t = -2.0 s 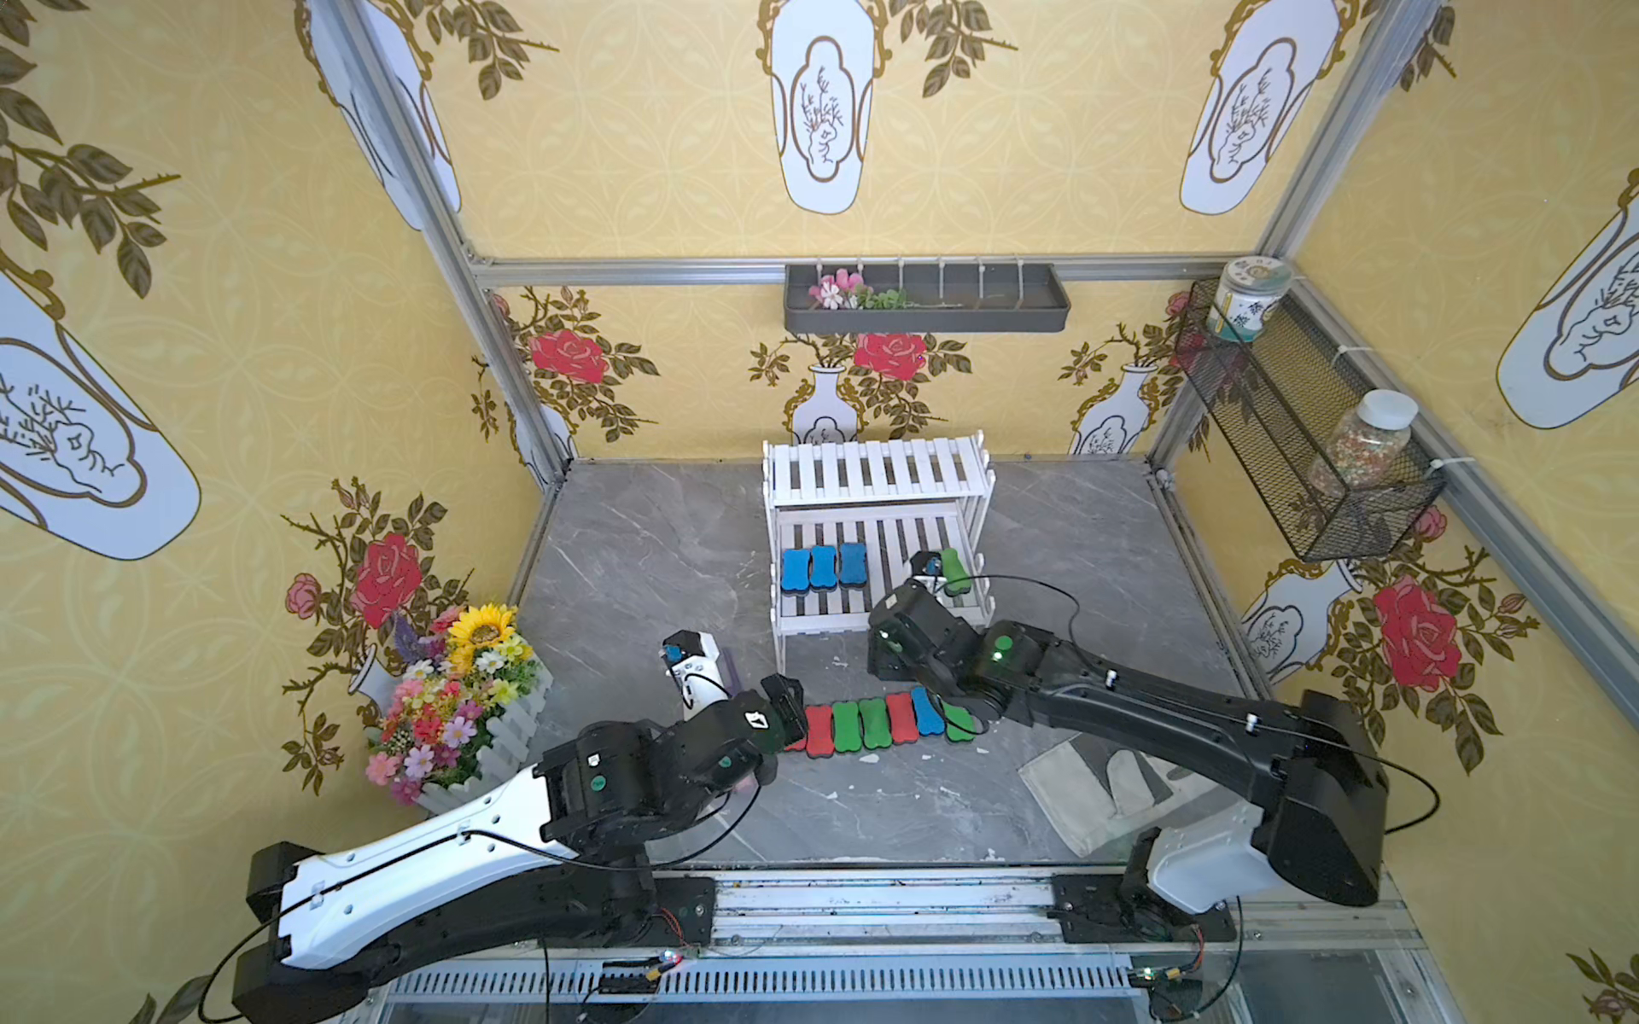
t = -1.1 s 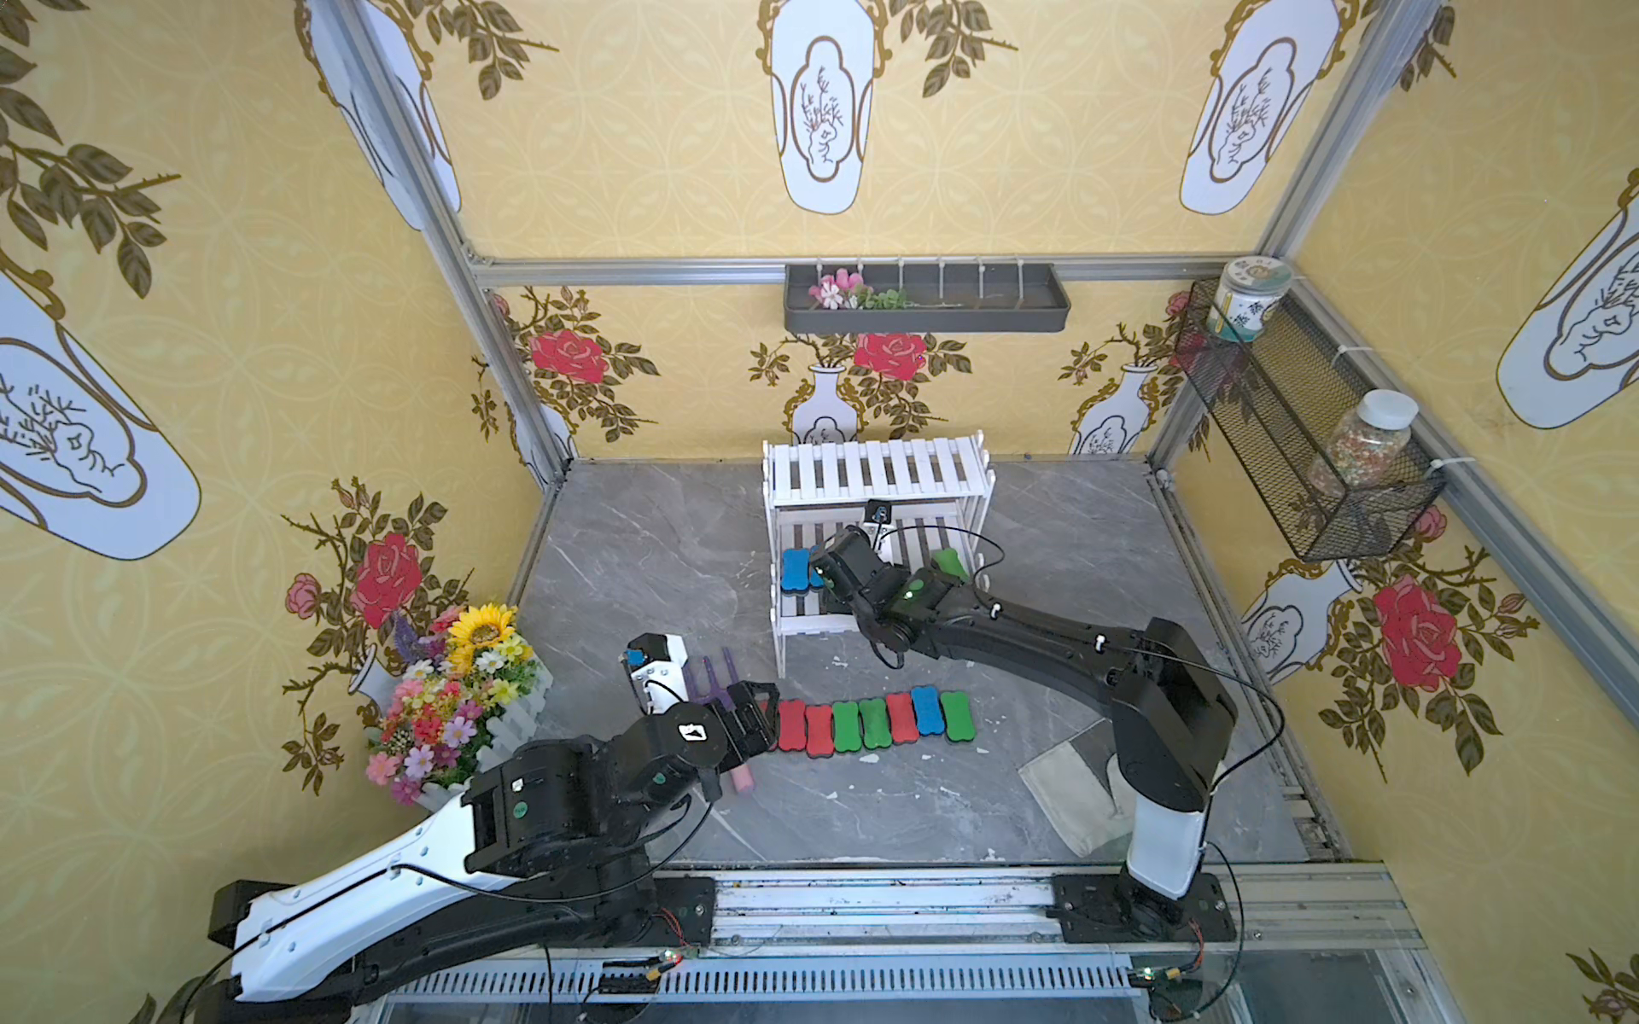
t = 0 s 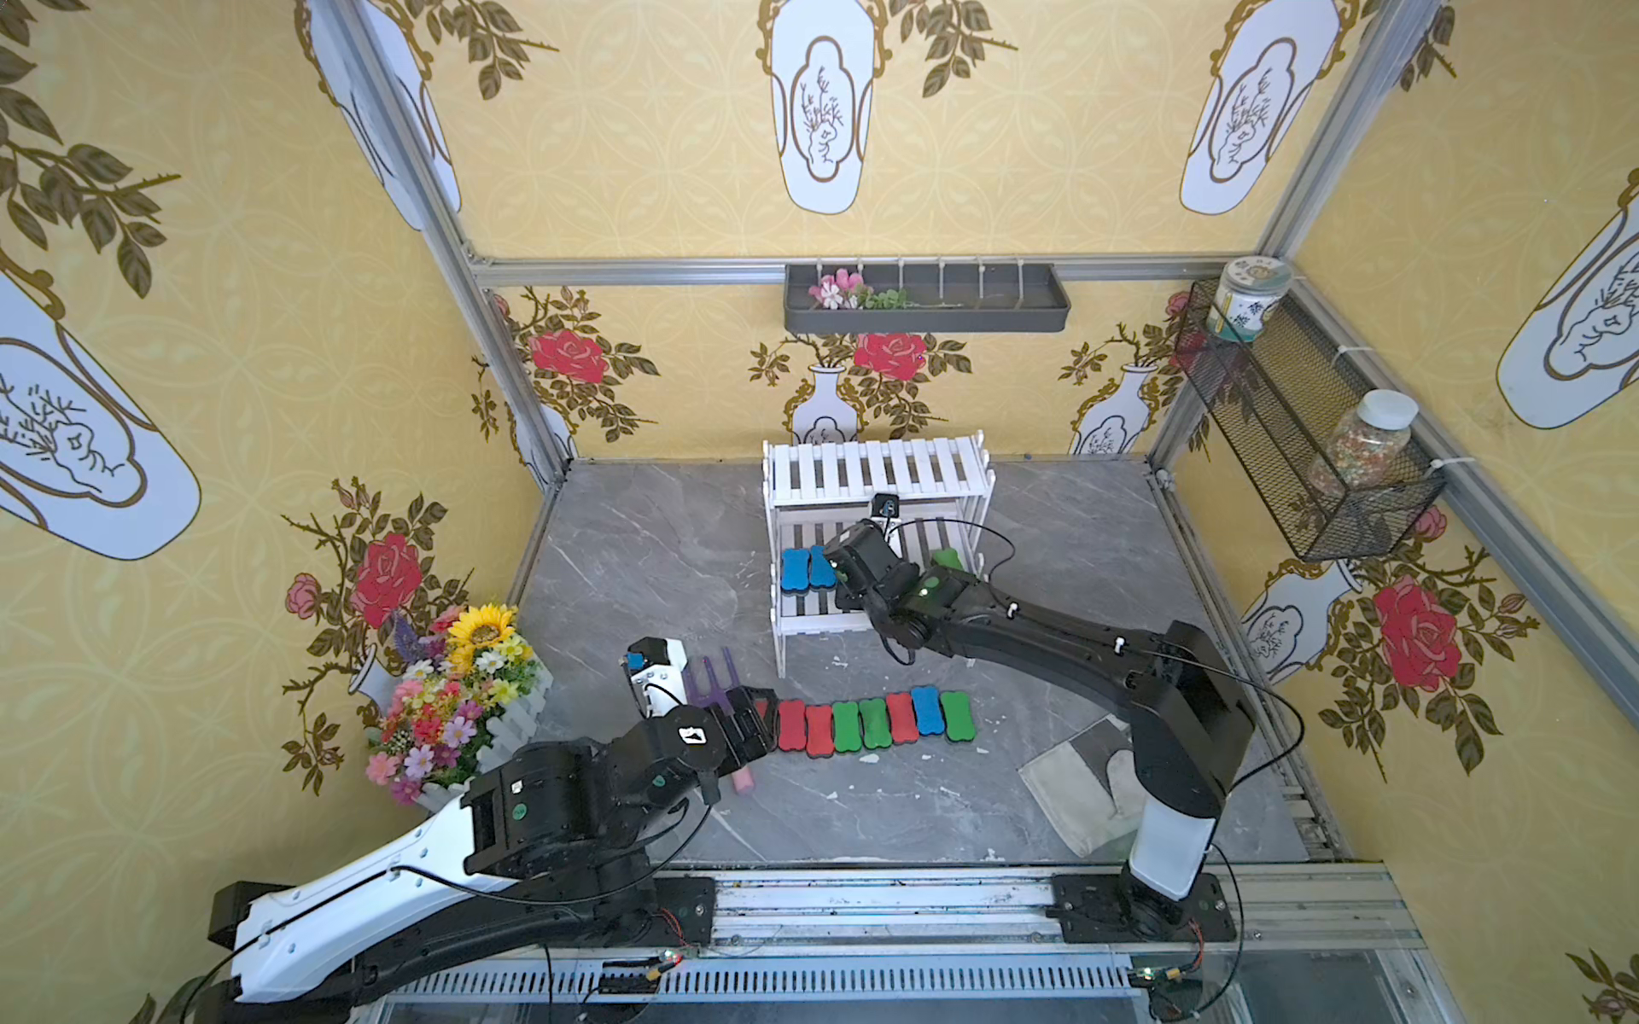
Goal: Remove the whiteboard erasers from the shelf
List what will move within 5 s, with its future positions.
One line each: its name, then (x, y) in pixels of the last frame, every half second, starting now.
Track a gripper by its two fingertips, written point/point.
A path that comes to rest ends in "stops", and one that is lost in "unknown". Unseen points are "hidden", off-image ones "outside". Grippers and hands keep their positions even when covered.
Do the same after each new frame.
blue whiteboard eraser: hidden (827, 591) hidden hidden hidden hidden hidden hidden hidden (804, 788) (804, 788)
robot's right gripper: (851, 565)/(875, 567) (828, 616)/(853, 613) (817, 761)/(842, 753) (825, 806)/(849, 798) (816, 812)/(856, 798) (816, 808)/(854, 792) (835, 788)/(865, 777) (846, 781)/(872, 772) (793, 786)/(821, 773) (814, 753)/(852, 740) (835, 639)/(881, 636)

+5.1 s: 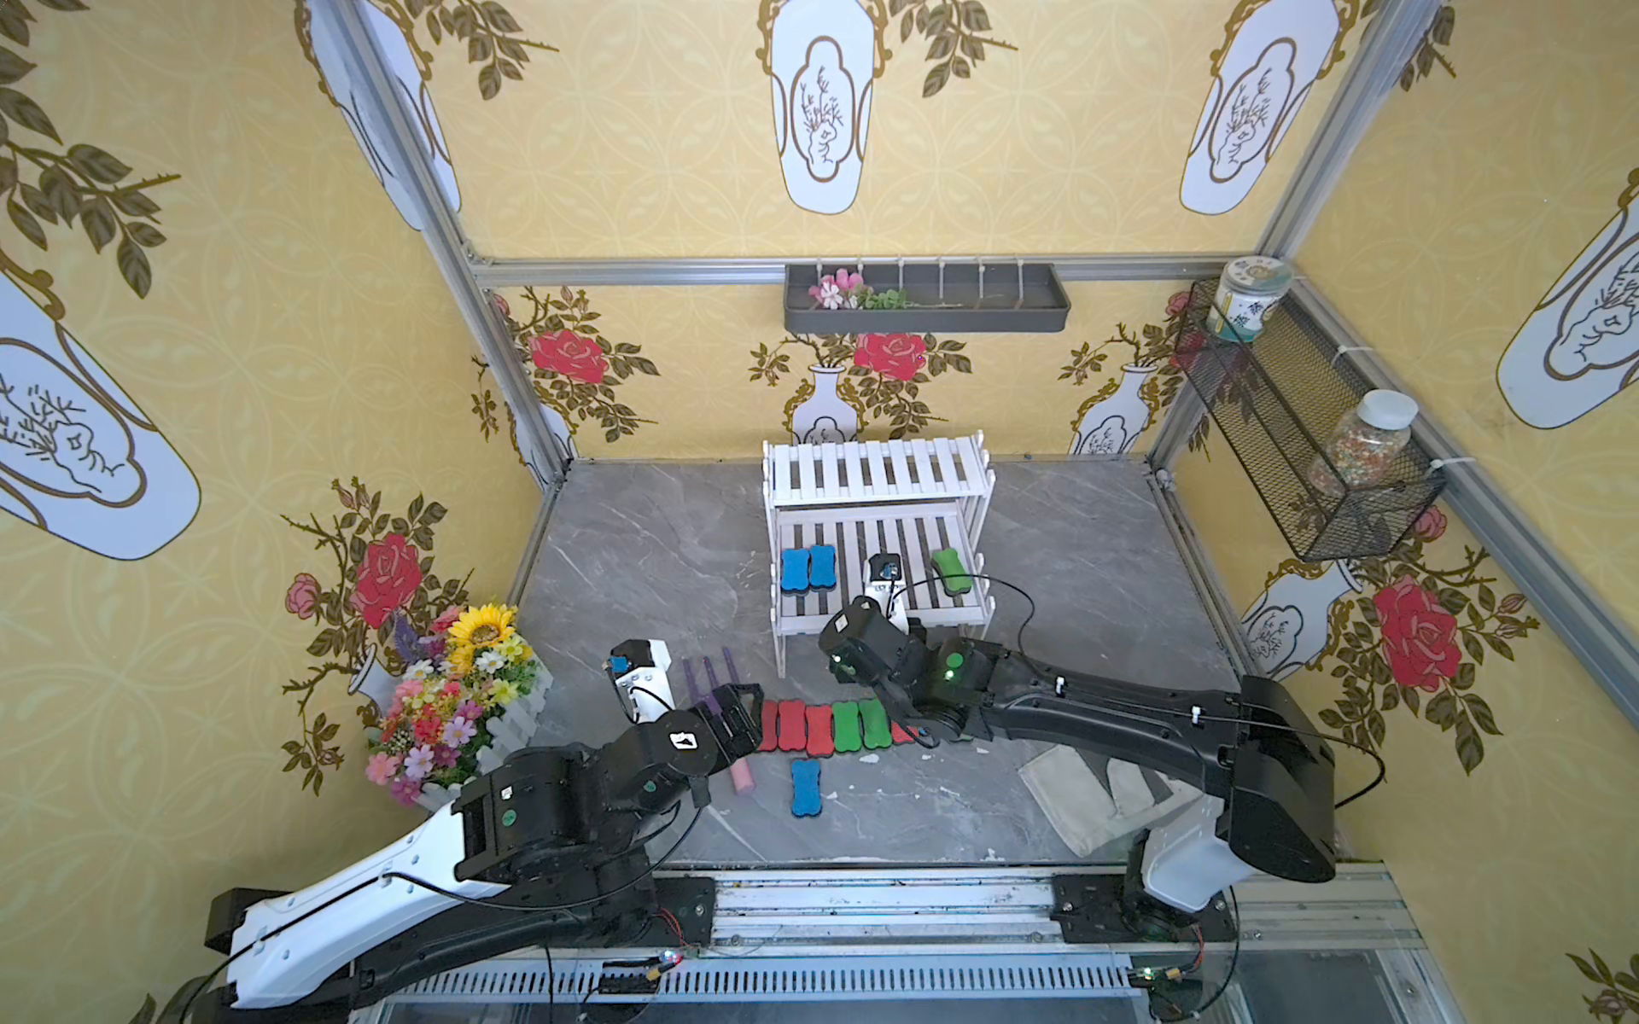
blue whiteboard eraser: (822, 566) (822, 566) (822, 566) hidden hidden hidden hidden hidden hidden hidden (843, 786)
robot's right gripper: (835, 626)/(881, 625) (824, 583)/(869, 587) (811, 573)/(854, 576) (838, 573)/(875, 578) (826, 563)/(870, 566) (836, 570)/(875, 572) (842, 569)/(870, 569) (832, 594)/(856, 592) (855, 791)/(880, 780) (849, 801)/(873, 792) (832, 805)/(870, 790)

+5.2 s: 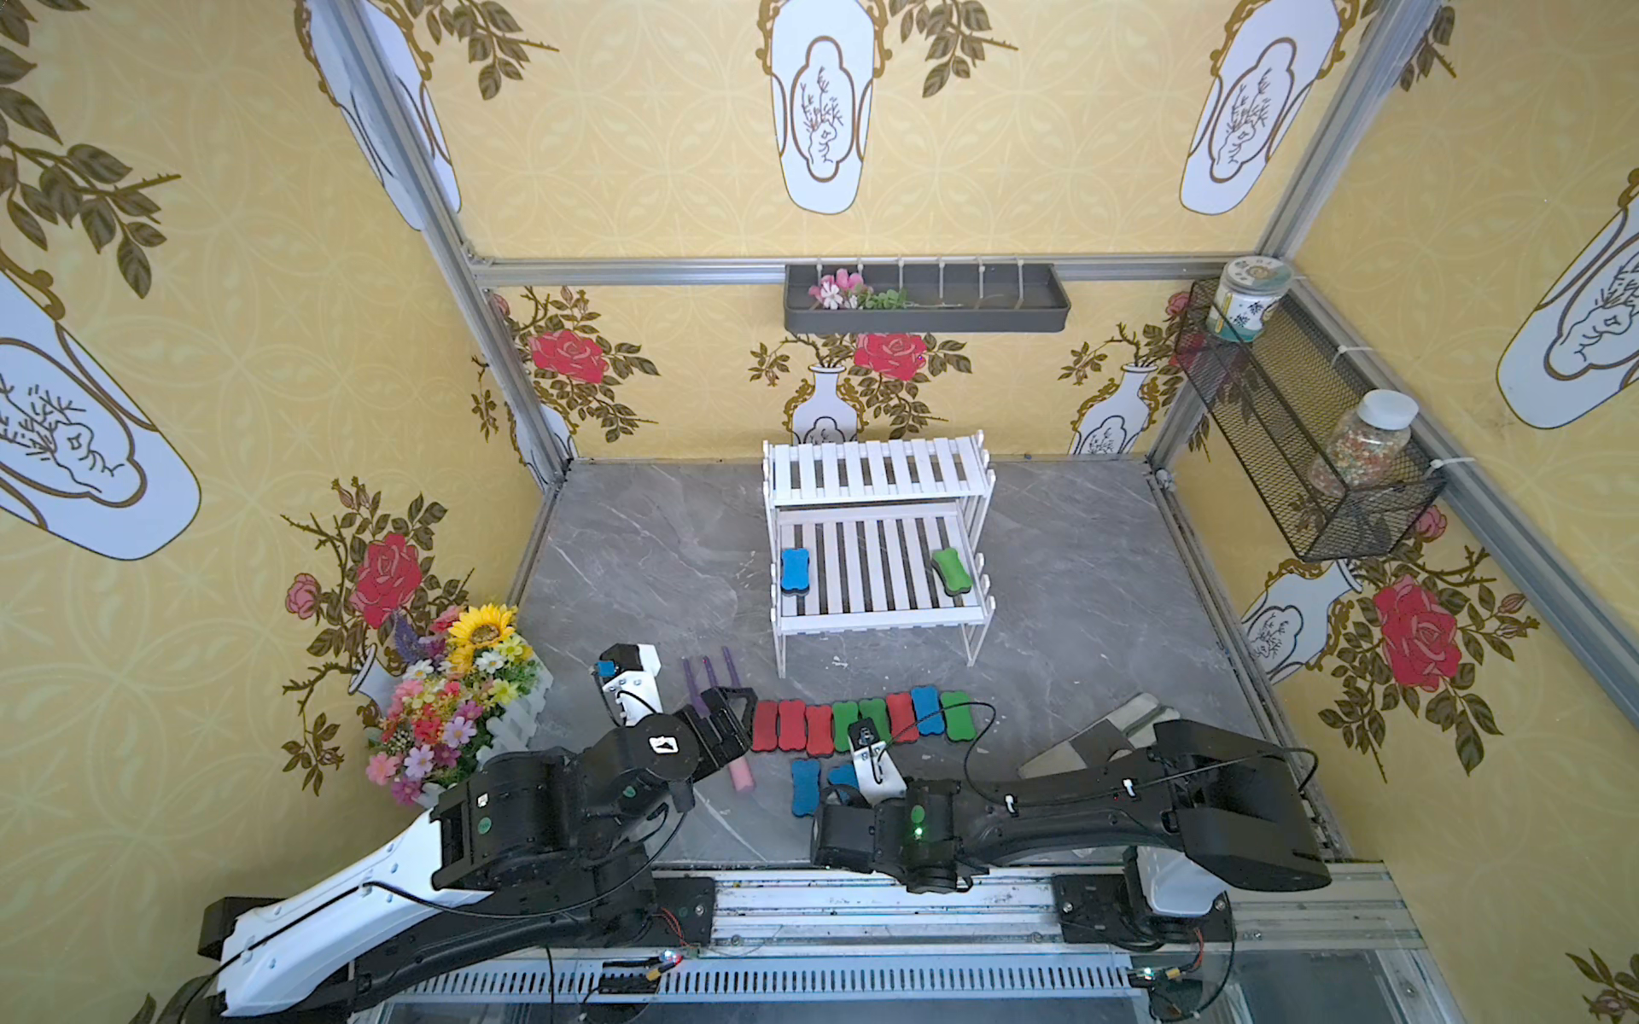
robot's left gripper: (695, 729)/(755, 696) (694, 729)/(754, 696) (694, 731)/(755, 699) (783, 672)/(855, 657) (890, 581)/(954, 573) (918, 574)/(977, 566) (924, 570)/(973, 565) (908, 578)/(947, 575) (879, 573)/(941, 564) (774, 644)/(840, 625) (749, 693)/(814, 674)
robot's right gripper: (859, 806)/(889, 795) (870, 815)/(888, 807) (844, 812)/(867, 801) (902, 745)/(941, 740) (953, 770)/(989, 770) (1016, 750)/(1056, 755) (1032, 748)/(1071, 754) (1024, 742)/(1065, 748) (988, 716)/(1033, 722) (938, 601)/(980, 610) (915, 574)/(956, 584)

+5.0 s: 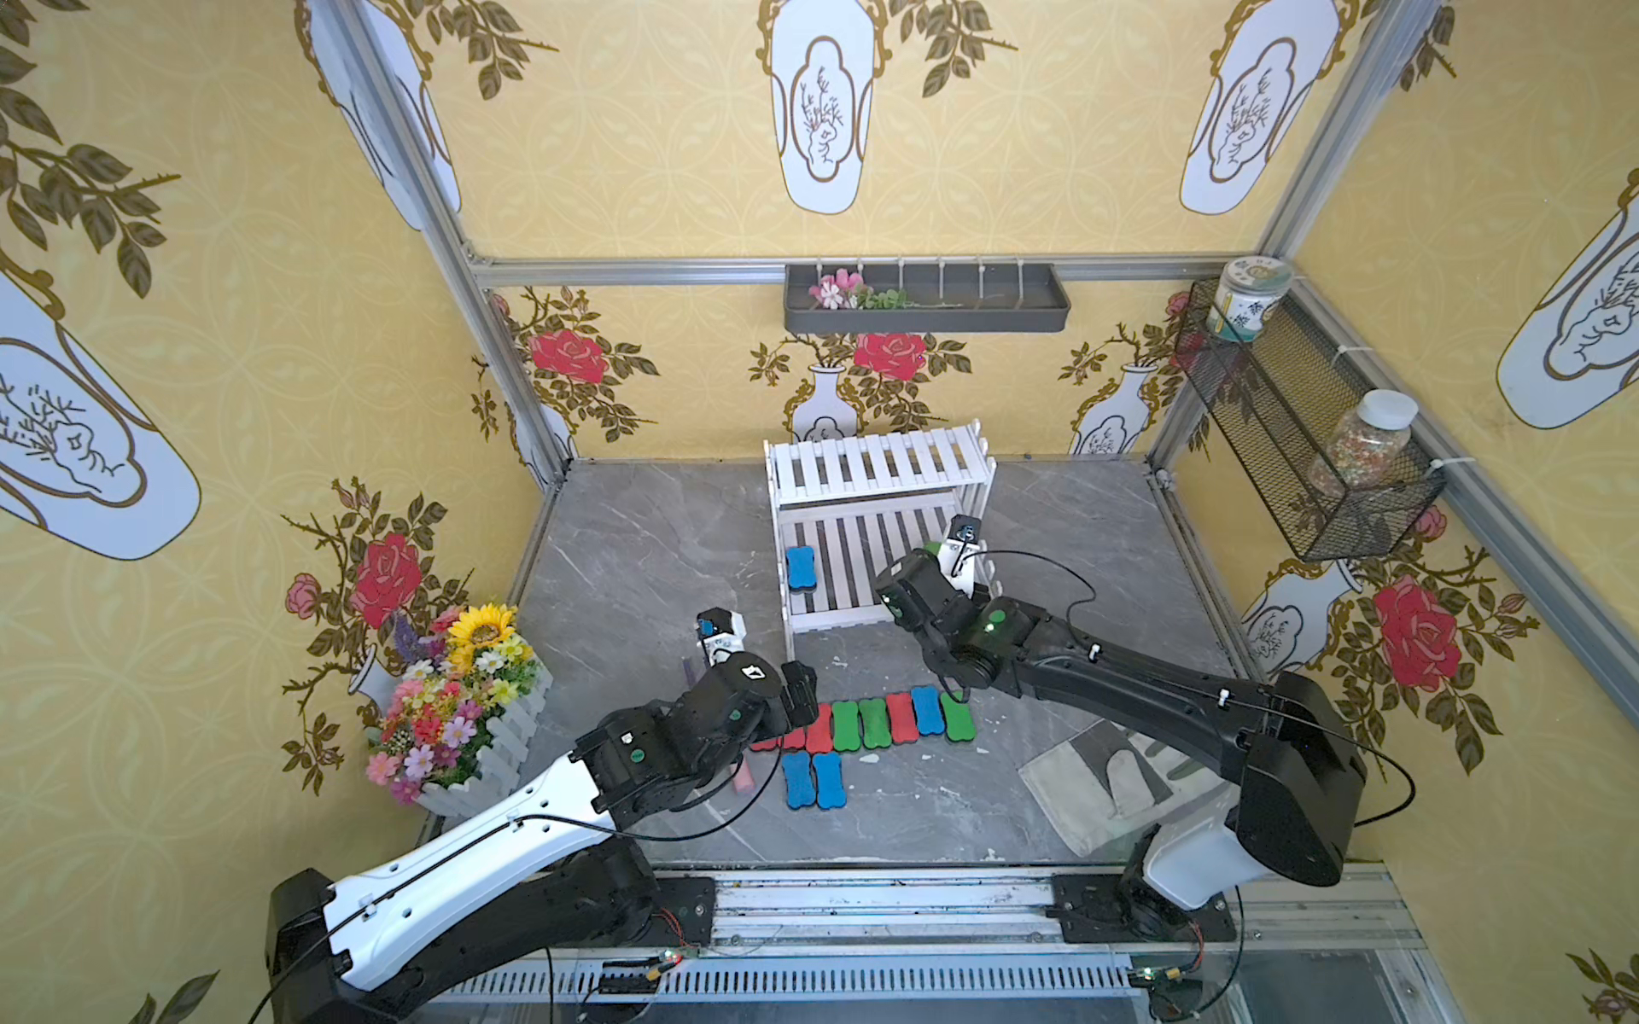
green whiteboard eraser: (935, 563) hidden hidden hidden hidden (907, 573) (889, 719) hidden hidden hidden hidden
robot's left gripper: (749, 693)/(814, 674) (748, 698)/(810, 677) (748, 699)/(809, 678) (745, 701)/(806, 680) (742, 706)/(803, 684) (737, 712)/(798, 688) (726, 707)/(788, 680) (724, 699)/(787, 673) (705, 694)/(769, 666) stops
robot's right gripper: (915, 574)/(956, 584) (928, 562)/(969, 577) (922, 558)/(963, 573) (920, 562)/(953, 573) (928, 564)/(950, 570) (904, 565)/(925, 567) (885, 755)/(907, 748) (877, 785)/(900, 781) (857, 797)/(879, 791) (843, 782)/(867, 776) (828, 775)/(870, 764)

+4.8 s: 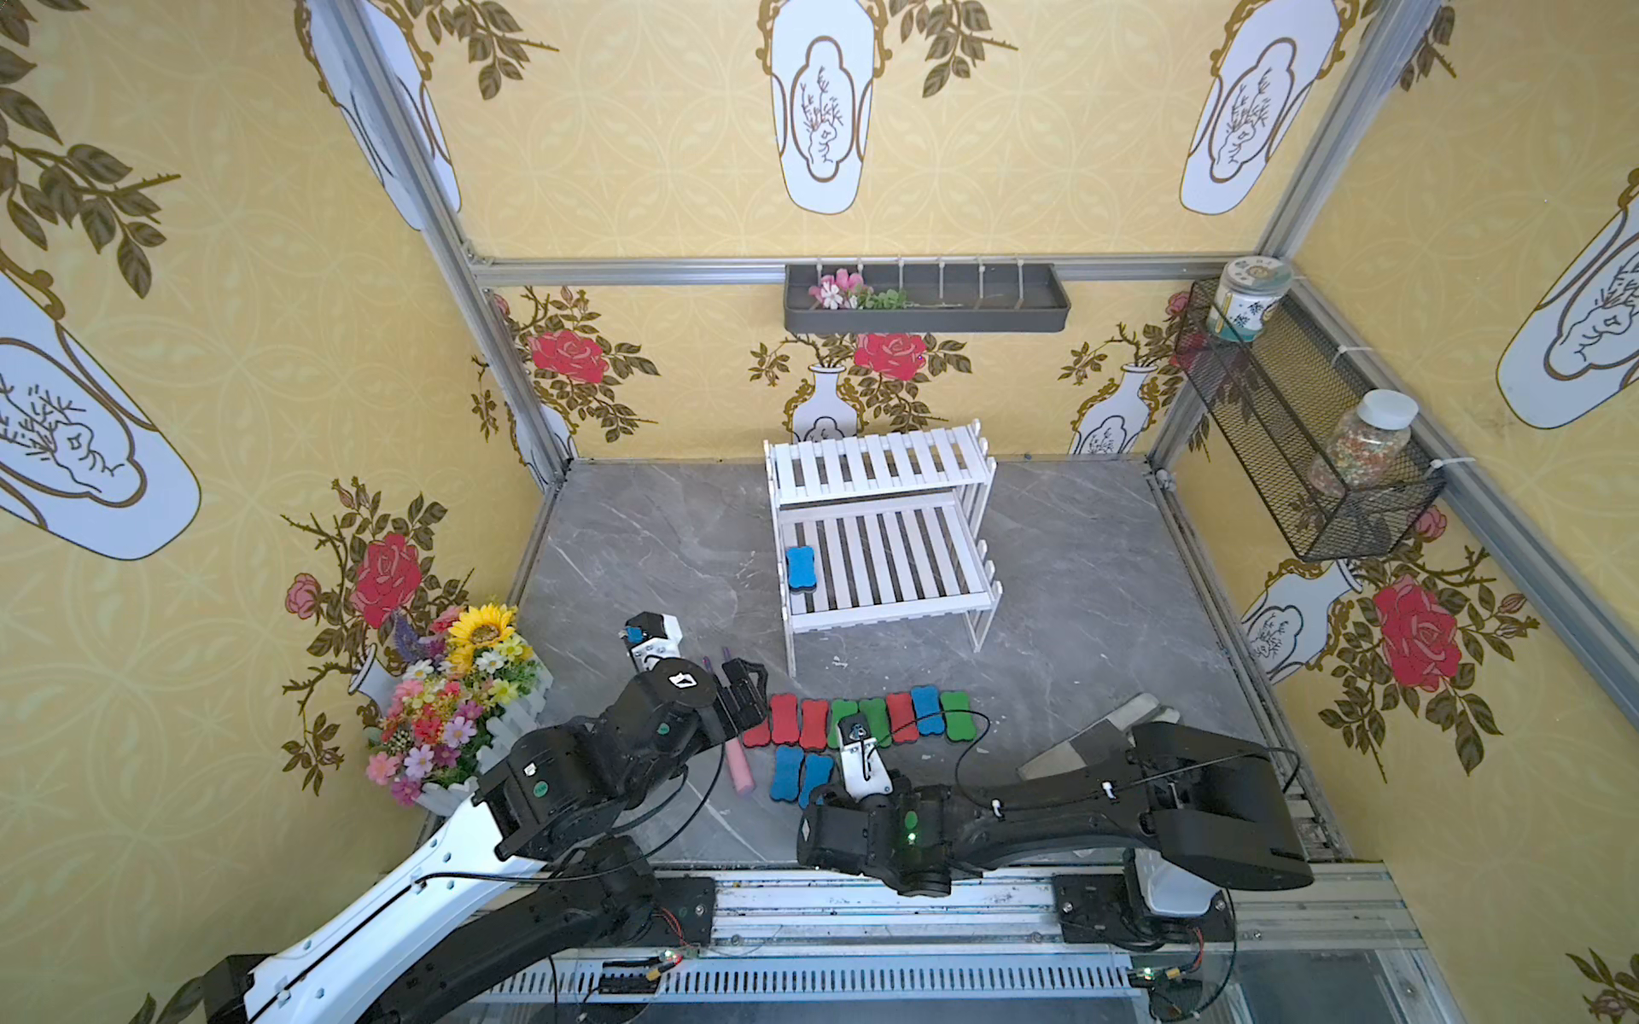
robot's right gripper: (831, 790)/(869, 779) (842, 658)/(888, 655) (802, 588)/(847, 588) (783, 568)/(827, 569) (804, 566)/(843, 569) (797, 555)/(840, 556) (808, 570)/(844, 569) (809, 555)/(837, 552) (800, 555)/(843, 549) (810, 582)/(854, 572) (802, 564)/(850, 555)

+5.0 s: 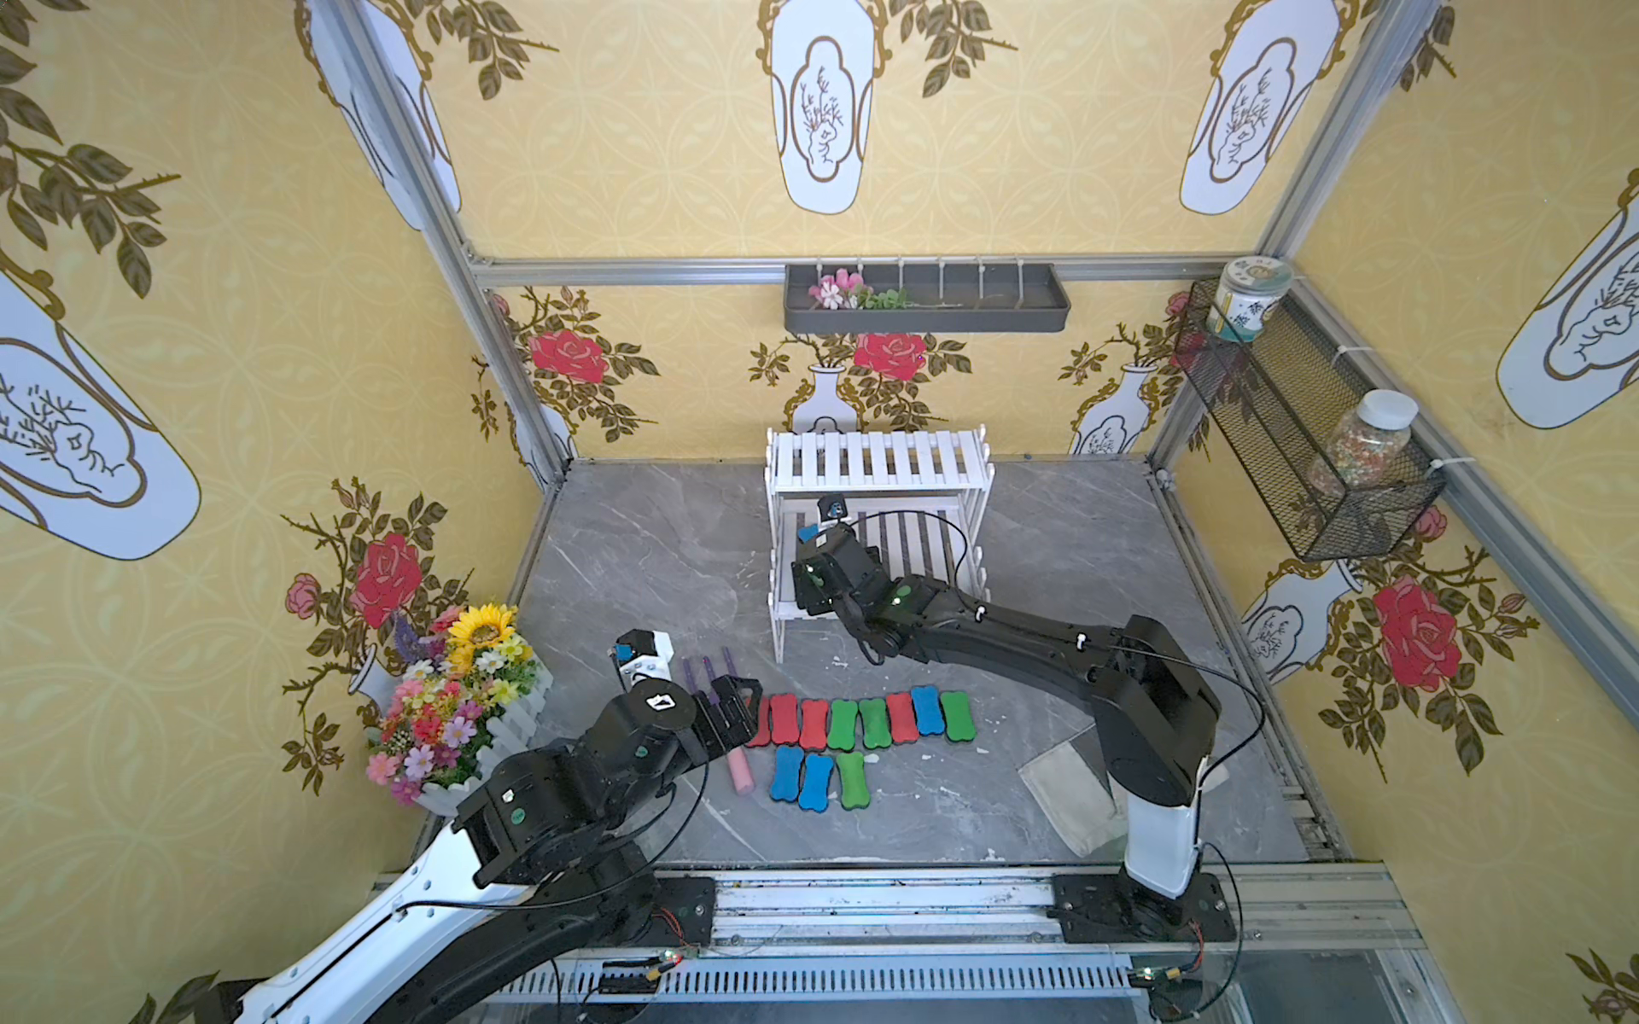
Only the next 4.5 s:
blue whiteboard eraser: (809, 543) (809, 543) (813, 545) (822, 562) (856, 709) (906, 773) (906, 783) (883, 782) stops
robot's right gripper: (802, 564)/(849, 554) (806, 561)/(852, 553) (808, 558)/(837, 553) (814, 560)/(838, 556) (858, 742)/(885, 736) (910, 803)/(937, 803) (893, 811)/(919, 809) (879, 799)/(905, 798) (861, 789)/(901, 787) (867, 765)/(939, 763)

